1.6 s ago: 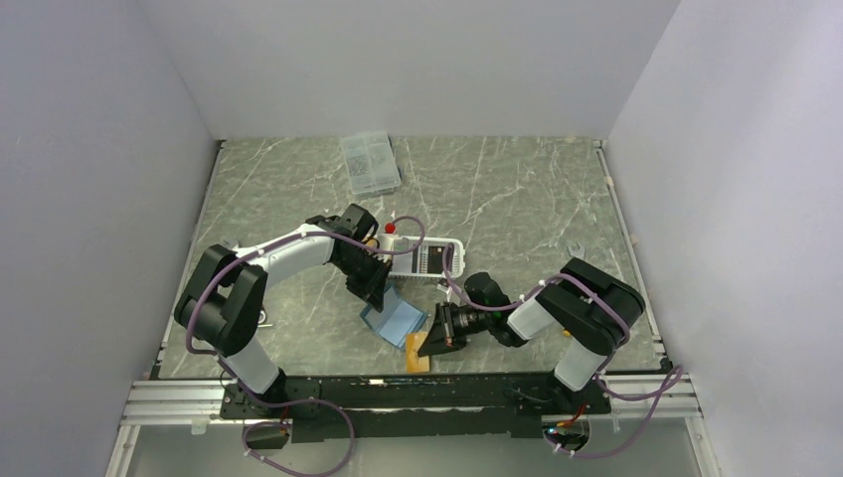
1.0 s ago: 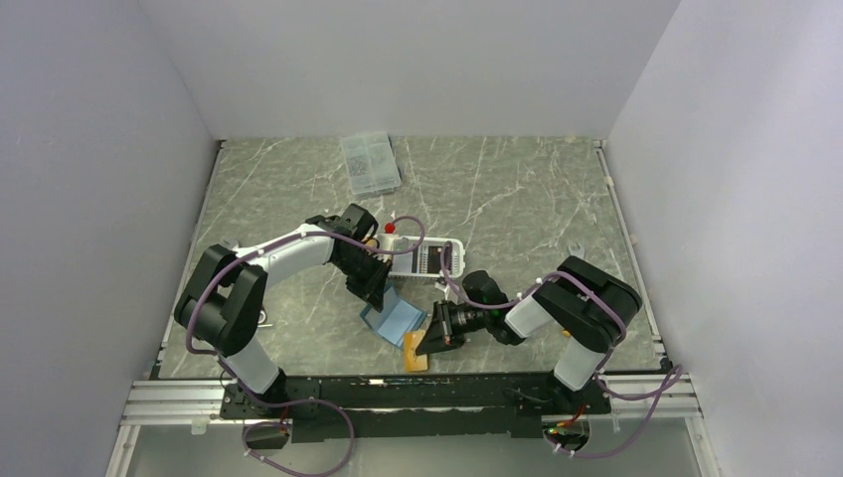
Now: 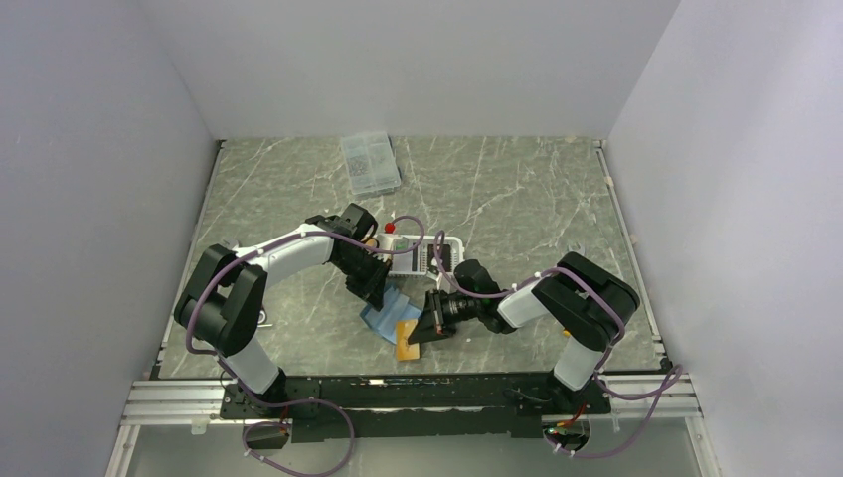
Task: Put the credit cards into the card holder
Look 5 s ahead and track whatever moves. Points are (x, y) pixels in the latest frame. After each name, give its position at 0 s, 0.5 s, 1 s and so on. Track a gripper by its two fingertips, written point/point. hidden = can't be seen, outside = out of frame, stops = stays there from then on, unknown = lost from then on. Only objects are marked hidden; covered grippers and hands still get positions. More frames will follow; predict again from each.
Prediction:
blue card holder: (393, 316) (394, 316) (395, 316) (390, 315) (387, 314) (386, 313) (382, 312) (378, 311) (400, 319) (415, 323) (410, 325)
orange credit card: (408, 340) (407, 337) (406, 335) (400, 328) (393, 320) (388, 317) (384, 317) (386, 320) (402, 328) (417, 325) (419, 329)
robot's left gripper: (381, 308)/(382, 309) (379, 307)/(386, 312) (378, 304)/(386, 308) (381, 300)/(389, 304) (375, 304)/(382, 306) (372, 301)/(379, 303) (368, 297)/(375, 297) (361, 302)/(362, 302) (385, 310)/(385, 310) (399, 317)/(400, 317) (385, 319)/(393, 321)
robot's right gripper: (408, 340)/(408, 340) (407, 337)/(408, 337) (405, 335)/(405, 335) (395, 322)/(395, 322) (393, 322)/(393, 322) (388, 318)/(388, 318) (384, 317)/(384, 317) (384, 320)/(384, 320) (402, 329)/(403, 329) (420, 326)/(420, 326) (421, 331)/(421, 331)

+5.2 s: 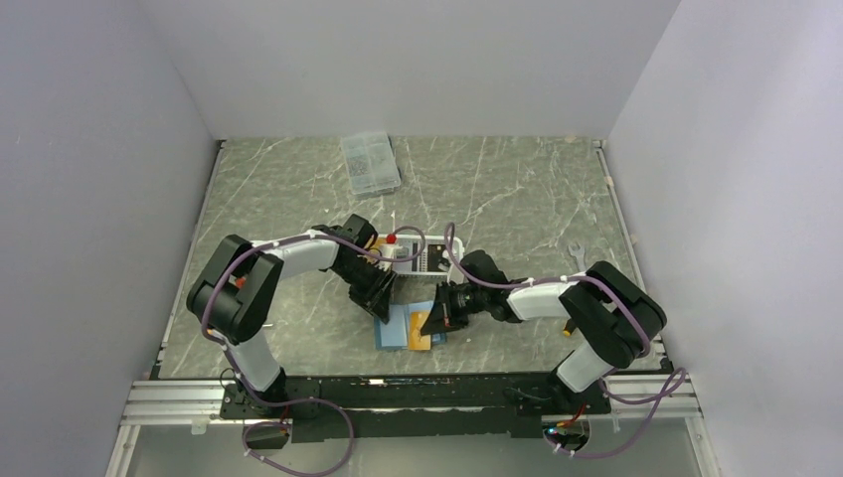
robot's left gripper: (379, 316)/(387, 320) (374, 310)/(381, 319) (372, 307)/(378, 319) (370, 282)/(384, 312) (378, 303)/(379, 336) stops
robot's right gripper: (422, 332)/(422, 332) (421, 327)/(421, 327) (407, 328)/(407, 328) (404, 330)/(404, 330) (408, 328)/(408, 328) (414, 322)/(414, 322) (418, 318)/(418, 318) (419, 315)/(419, 315) (415, 324)/(415, 324) (413, 328)/(413, 328) (407, 327)/(407, 327)

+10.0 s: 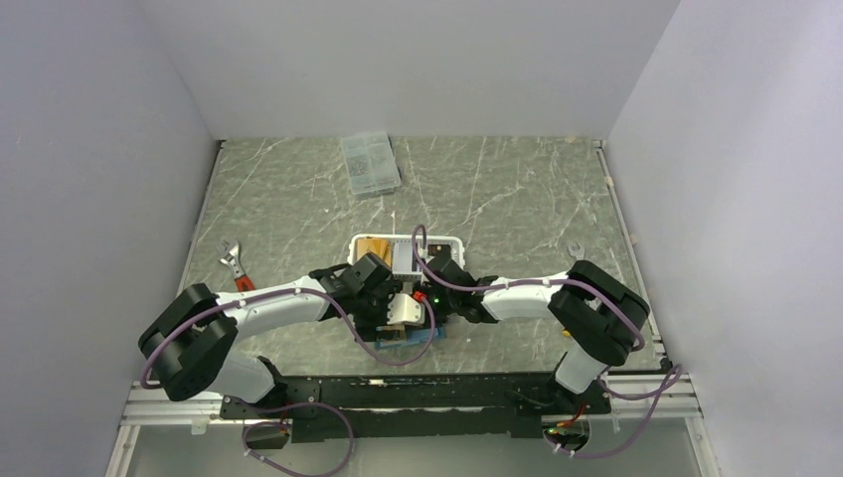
robot's left gripper: (383, 304)/(380, 336) (373, 293)/(374, 329) (348, 242)/(361, 278) (341, 232)/(356, 254) (356, 219)/(375, 240) (360, 202)/(383, 225) (370, 203)/(392, 226) (370, 211)/(392, 236) stops
robot's right gripper: (404, 328)/(404, 328) (409, 315)/(420, 315) (416, 293)/(433, 293) (426, 252)/(444, 253) (413, 251)/(431, 253) (405, 249)/(424, 252) (400, 255)/(419, 256) (405, 253)/(416, 254) (410, 256)/(417, 257) (416, 257)/(420, 258) (408, 258)/(410, 258)

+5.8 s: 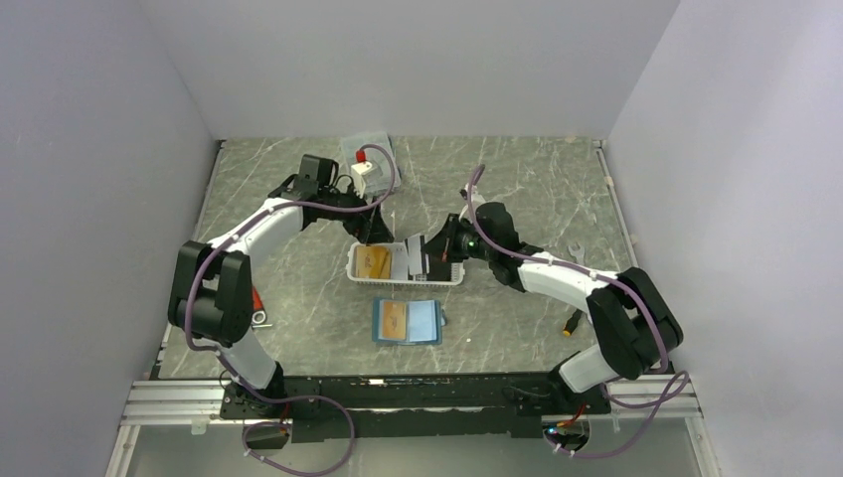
robot's left gripper: (380, 225)/(394, 239) (391, 234)/(397, 242) (395, 240)/(395, 240) (396, 239)/(396, 239) (391, 238)/(391, 238) (394, 249)/(394, 249) (392, 241)/(392, 241) (382, 235)/(393, 242) (389, 213)/(402, 227) (397, 249)/(400, 252) (400, 244)/(400, 245)

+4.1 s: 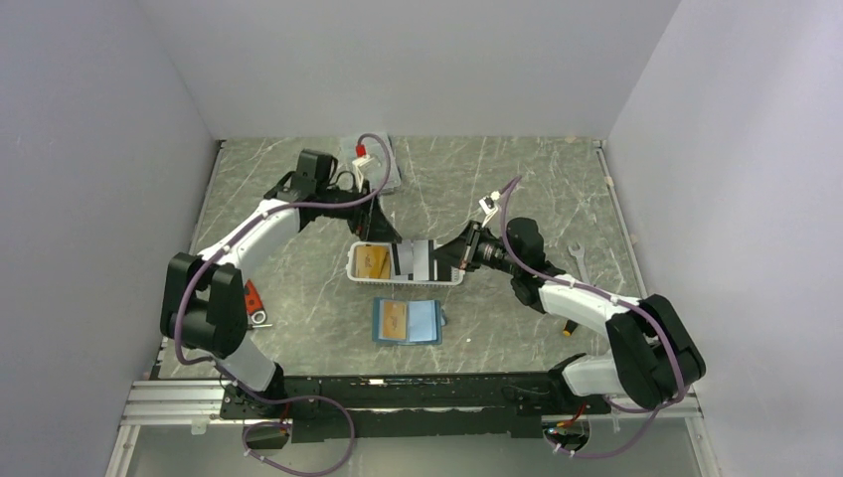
silver card with black stripe: (424, 260) (415, 250) (409, 250) (404, 250) (412, 273) (437, 312) (442, 314) stops
robot's left gripper: (392, 228)/(401, 238) (399, 247)/(400, 249) (400, 244)/(400, 244) (398, 245)/(398, 245) (387, 260)/(391, 262) (372, 308)/(377, 309) (374, 318)/(382, 321) stops
robot's right gripper: (431, 253)/(431, 253) (422, 245)/(422, 245) (413, 243)/(413, 243) (406, 247)/(407, 247) (413, 271)/(413, 271) (439, 309)/(439, 309) stops

